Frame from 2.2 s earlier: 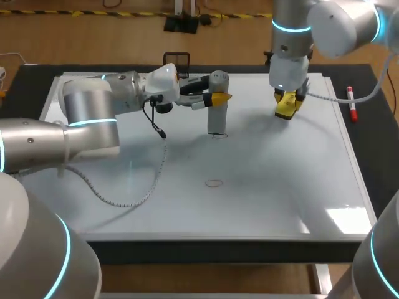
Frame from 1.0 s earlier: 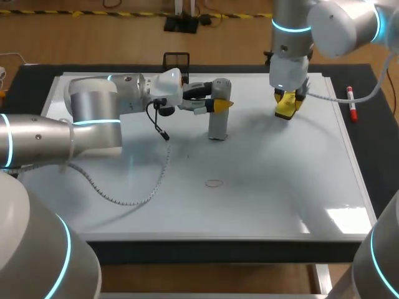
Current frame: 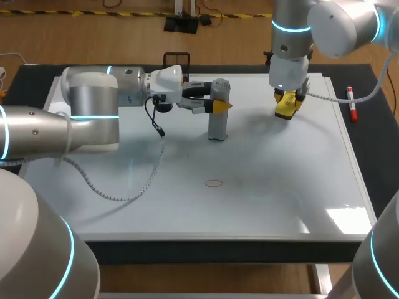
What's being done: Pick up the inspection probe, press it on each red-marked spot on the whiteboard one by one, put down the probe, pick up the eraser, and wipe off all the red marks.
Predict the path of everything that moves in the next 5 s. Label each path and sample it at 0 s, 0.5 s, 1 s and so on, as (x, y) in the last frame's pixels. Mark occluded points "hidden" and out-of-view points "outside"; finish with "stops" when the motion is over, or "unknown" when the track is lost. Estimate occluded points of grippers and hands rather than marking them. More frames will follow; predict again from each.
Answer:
gray cylindrical probe: (219, 110) (212, 101) (180, 94) (141, 90) (117, 89) (113, 89) stops
yellow whiteboard eraser: (288, 103) (288, 103) (288, 103) (288, 103) (288, 103) (265, 108) (237, 115) (218, 126) (211, 131) (211, 133) (218, 132)
robot's left gripper: (226, 95) (220, 87) (184, 77) (144, 74) (115, 72) stops
robot's right gripper: (290, 104) (290, 104) (290, 104) (290, 104) (290, 104) (272, 106) (238, 115) (218, 126) (211, 131) (211, 133) (219, 132)

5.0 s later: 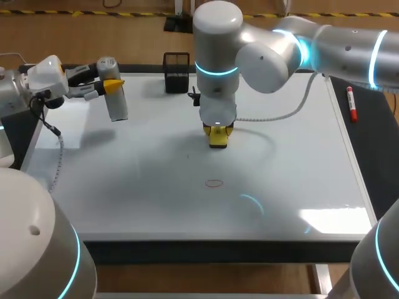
gray cylindrical probe: (113, 89) (113, 89) (113, 89) (113, 89) (113, 89) (113, 89) (118, 91) (145, 101) (174, 124) (191, 138) (205, 148)
yellow whiteboard eraser: (218, 132) (227, 131) (240, 122) (253, 113) (271, 109) (277, 107) stops
robot's left gripper: (115, 72) (115, 72) (115, 72) (115, 72) (115, 72) (115, 72) (117, 73) (146, 83) (179, 107) (204, 130) (214, 136)
robot's right gripper: (219, 132) (228, 132) (237, 130) (251, 115) (275, 110) (280, 108) stops

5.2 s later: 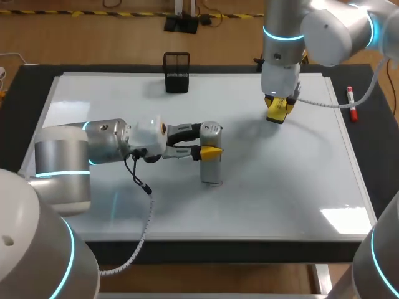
gray cylindrical probe: (211, 153) (214, 155) (215, 157) (215, 157) (210, 146) (189, 129) (150, 112) (124, 108) (116, 107) stops
yellow whiteboard eraser: (279, 107) (279, 107) (279, 107) (279, 107) (279, 107) (279, 107) (279, 107) (279, 107) (274, 110) (261, 117) (238, 133)
robot's left gripper: (216, 137) (221, 141) (222, 145) (223, 146) (223, 145) (197, 113) (150, 95) (124, 91) (116, 91) stops
robot's right gripper: (280, 108) (280, 108) (280, 108) (280, 108) (280, 108) (280, 108) (280, 108) (280, 108) (280, 108) (267, 117) (240, 135)

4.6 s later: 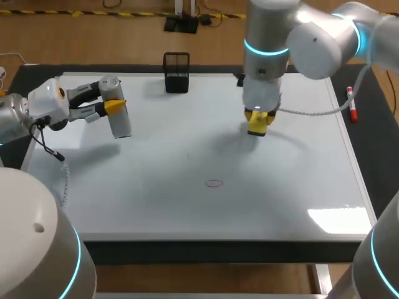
yellow whiteboard eraser: (259, 119) (233, 137) (210, 158) (200, 174) (202, 181) (208, 183) (218, 181) (227, 179) (233, 170) (237, 159) (236, 150)
robot's right gripper: (260, 120) (234, 138) (209, 159) (200, 175) (201, 181) (209, 182) (218, 181) (230, 180) (231, 168) (239, 159) (239, 152)

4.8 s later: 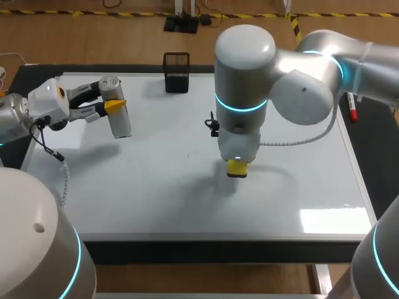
yellow whiteboard eraser: (238, 159) (234, 135) (223, 110) (219, 97) (216, 87) (216, 87) (215, 88) stops
robot's right gripper: (239, 159) (235, 135) (224, 110) (218, 92) (216, 87) (217, 87) (216, 88) (218, 87) (226, 83) (241, 72) (253, 59)

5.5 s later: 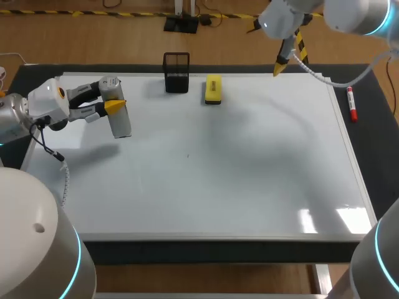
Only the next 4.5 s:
gray cylindrical probe: (115, 107) (116, 106) (122, 92) (134, 60) (147, 36) (162, 29) (170, 31) (173, 37) (175, 45) (176, 52)
robot's left gripper: (116, 91) (116, 91) (122, 77) (136, 41) (149, 18) (166, 11) (173, 13) (176, 19) (177, 28) (179, 35)

